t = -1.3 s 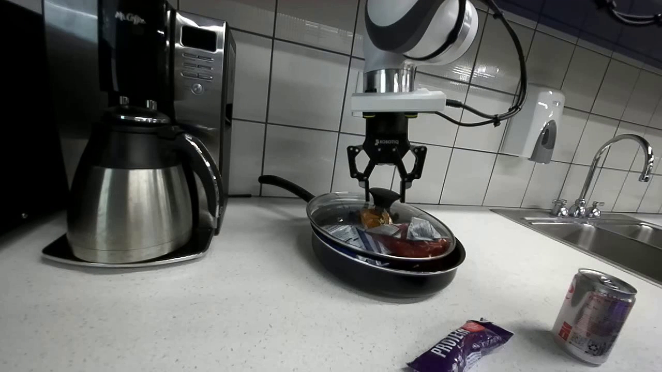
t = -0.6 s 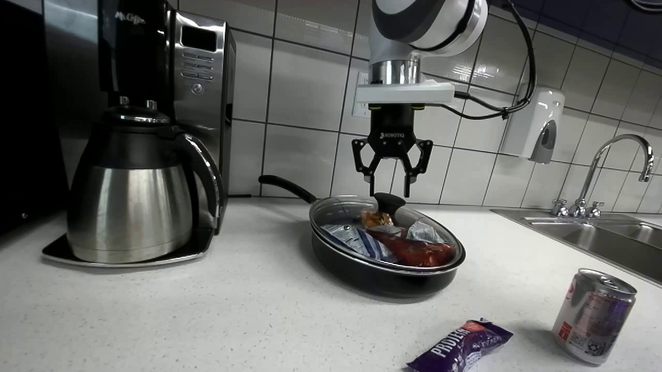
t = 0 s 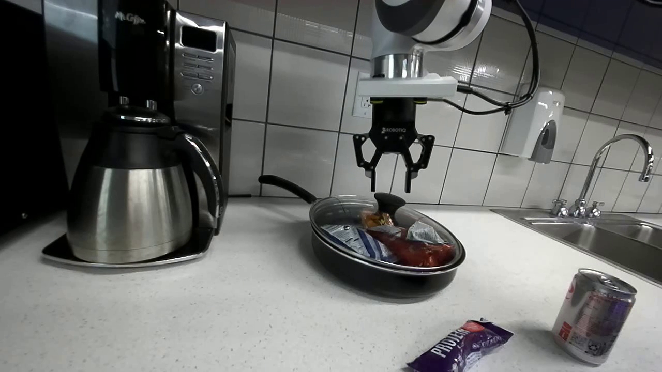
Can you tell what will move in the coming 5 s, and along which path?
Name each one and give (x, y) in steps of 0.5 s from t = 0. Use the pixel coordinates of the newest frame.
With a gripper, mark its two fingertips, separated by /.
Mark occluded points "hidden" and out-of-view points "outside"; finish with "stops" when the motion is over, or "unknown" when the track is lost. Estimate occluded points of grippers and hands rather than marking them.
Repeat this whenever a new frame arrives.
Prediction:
gripper: (405, 193)/(374, 191) (405, 186)/(374, 184) (415, 186)/(384, 184) (445, 187)/(414, 185) (473, 195)/(442, 193) (501, 198)/(451, 191) (512, 203)/(460, 194) (538, 201)/(484, 197) (580, 205)/(526, 203) (624, 212)/(572, 210) (641, 218)/(592, 215)

